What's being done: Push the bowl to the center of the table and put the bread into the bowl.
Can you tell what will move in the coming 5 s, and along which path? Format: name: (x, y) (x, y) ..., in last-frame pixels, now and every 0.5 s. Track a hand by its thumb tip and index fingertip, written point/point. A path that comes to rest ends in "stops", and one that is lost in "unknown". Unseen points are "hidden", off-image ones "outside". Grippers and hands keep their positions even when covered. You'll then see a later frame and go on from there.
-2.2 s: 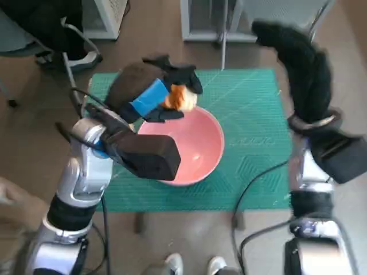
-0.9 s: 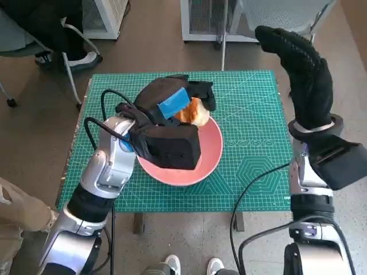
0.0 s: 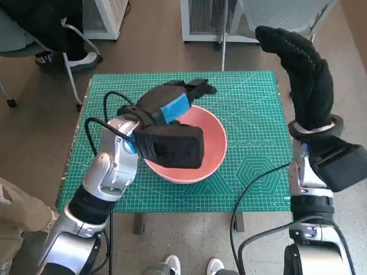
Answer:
hand on the left: (197, 129)/(216, 91) (196, 128)/(216, 84) (194, 128)/(215, 81) (165, 129)/(178, 74) (129, 129)/(133, 66) (93, 130)/(87, 58) (94, 141)/(92, 74) (93, 144)/(88, 79) (93, 144)/(85, 84) (102, 150)/(100, 92) (107, 143)/(106, 94)
hand on the right: (293, 92)/(257, 31) (293, 92)/(256, 31) (292, 92)/(255, 31) (291, 92)/(254, 31) (290, 92)/(253, 32) (290, 92)/(252, 33) stops

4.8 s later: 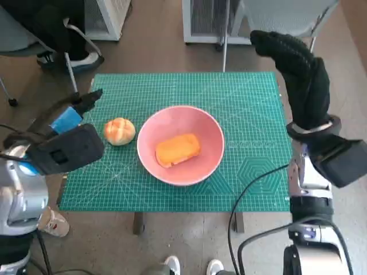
hand on the left: (103, 146)/(102, 92) (113, 139)/(112, 99) (118, 139)/(121, 100) (119, 141)/(122, 100) (121, 142)/(122, 101) (123, 143)/(123, 103) (126, 144)/(125, 106) (126, 145)/(130, 117) (127, 143)/(131, 123) (127, 140)/(130, 120) (122, 136)/(126, 115)

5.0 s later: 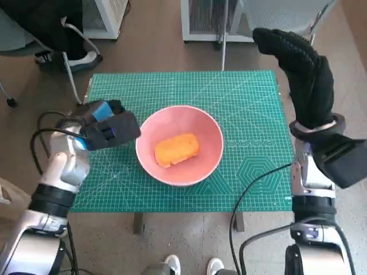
round scored bun: hidden hidden (111, 108) (119, 106) (126, 103) (147, 107) (172, 114) (182, 121) (187, 128) (191, 135) (194, 141)
hand on the left: (122, 136)/(126, 115) (116, 129)/(124, 104) (110, 121)/(121, 94) (118, 121)/(128, 94) (126, 121)/(135, 93) (144, 124)/(155, 99) (168, 130)/(181, 108) (177, 136)/(191, 115) (183, 141)/(197, 122) (185, 140)/(197, 110) (186, 139)/(198, 97)

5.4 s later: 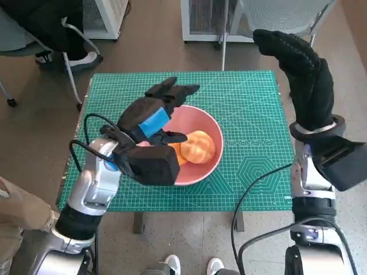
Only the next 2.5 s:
hand on the left: (186, 138)/(198, 88) (180, 131)/(188, 76) (173, 123)/(178, 64) (157, 109)/(154, 40) (124, 92)/(113, 15) (113, 91)/(103, 15)
hand on the right: (293, 93)/(255, 34) (293, 93)/(253, 34) (292, 92)/(252, 33) (292, 92)/(252, 30) (291, 88)/(249, 22) (288, 83)/(244, 18)

